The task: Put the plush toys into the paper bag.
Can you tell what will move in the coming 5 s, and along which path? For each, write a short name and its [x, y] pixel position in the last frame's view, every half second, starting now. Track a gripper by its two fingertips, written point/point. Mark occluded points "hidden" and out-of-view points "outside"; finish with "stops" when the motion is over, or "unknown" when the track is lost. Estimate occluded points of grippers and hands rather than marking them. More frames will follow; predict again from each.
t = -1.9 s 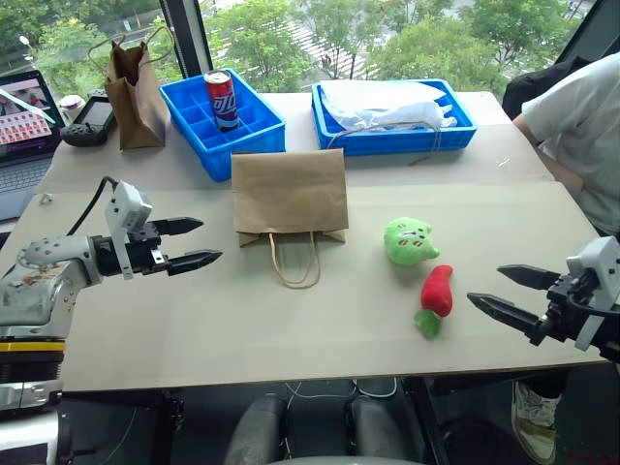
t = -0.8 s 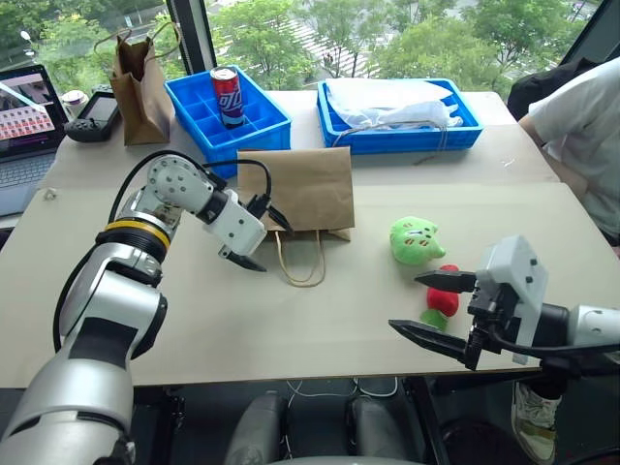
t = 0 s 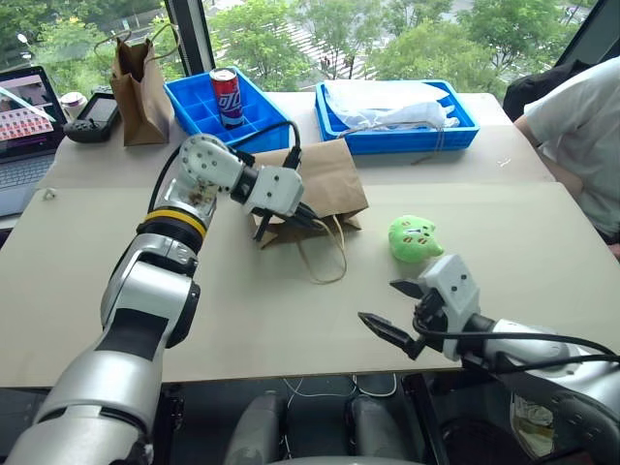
red radish plush toy: hidden [438, 295] [434, 294] [430, 293] [430, 293] [432, 294] [434, 294] [440, 269] [386, 246] [311, 230] hidden
green round plush toy: [416, 240] [413, 239] [407, 237] stops
left gripper: [325, 228]/[323, 222] [345, 212]/[343, 207] [357, 198]/[356, 193] [339, 160]/[336, 156] [319, 145]/[316, 142] [323, 157]/[320, 155] [330, 165]/[327, 162] [332, 162]/[329, 160] [336, 161]/[333, 158] [337, 171]/[334, 170] [334, 168]/[331, 165]
right gripper: [357, 314]/[388, 283] [340, 266]/[345, 264] [324, 237]/[327, 234] [313, 243]/[317, 240] [312, 249]/[316, 246] [352, 233]/[370, 218] [408, 293]/[432, 265] [428, 286]/[440, 270] [377, 261]/[383, 253] [305, 232]/[310, 226] [285, 232]/[302, 212]

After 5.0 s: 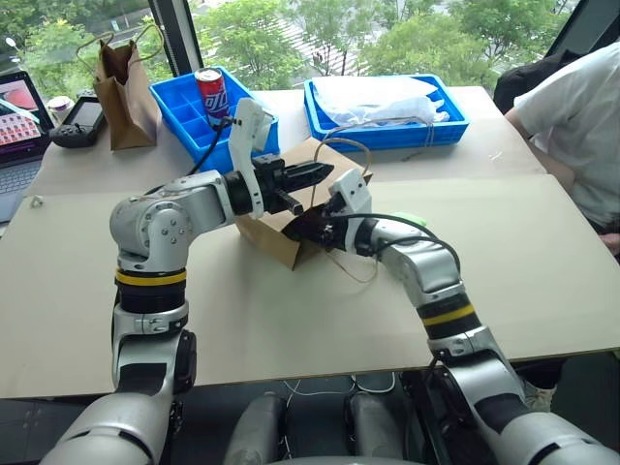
brown paper bag: [302, 201] [302, 203] [304, 203] [307, 203] [305, 202] [302, 202] [300, 203] [299, 202] [298, 198] [302, 193] [318, 215]
green round plush toy: [403, 236] [403, 236] [402, 236] [356, 232] [328, 228] [307, 226] [300, 228] [299, 227] [300, 221] [312, 196] [314, 210]
left gripper: [334, 168]/[331, 165] [336, 172]/[333, 169] [338, 170]/[335, 168] [344, 169]/[341, 166] [341, 168]/[338, 166] [336, 168]/[333, 166] [331, 169]/[328, 166] [329, 165]/[326, 163] [326, 161]/[323, 159] [307, 136]/[303, 133] [299, 155]/[292, 151]
right gripper: [285, 232]/[302, 212] [366, 232]/[393, 207] [396, 239]/[410, 223] [357, 236]/[364, 227] [323, 231]/[338, 218] [294, 228]/[319, 207] [343, 271]/[368, 240] [344, 291]/[366, 262] [343, 263]/[350, 255] [353, 180]/[359, 176] [333, 189]/[339, 179]

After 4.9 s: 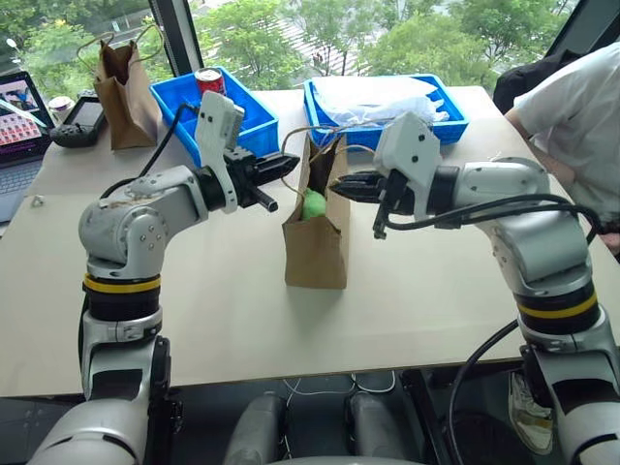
brown paper bag: [318, 215] [318, 215] [321, 215] [324, 214] [327, 213] [330, 217] [338, 223] [345, 229] [337, 228] [329, 233] [329, 232]
left gripper: [300, 159]/[296, 156] [292, 138]/[275, 132] [259, 239]/[242, 210] [283, 247]/[265, 215] [308, 255]/[288, 221] [317, 248]/[300, 219] [312, 233]/[301, 215] [308, 219]/[303, 212] [291, 208]/[287, 201] [275, 225]/[270, 204] [216, 230]/[200, 208]
right gripper: [328, 187]/[333, 182] [351, 197]/[362, 165] [402, 228]/[417, 178] [366, 232]/[376, 201] [329, 236]/[335, 224] [315, 238]/[319, 234] [341, 244]/[346, 240] [367, 251]/[372, 247] [407, 282]/[412, 278] [423, 284]/[428, 280] [436, 280]/[445, 272]

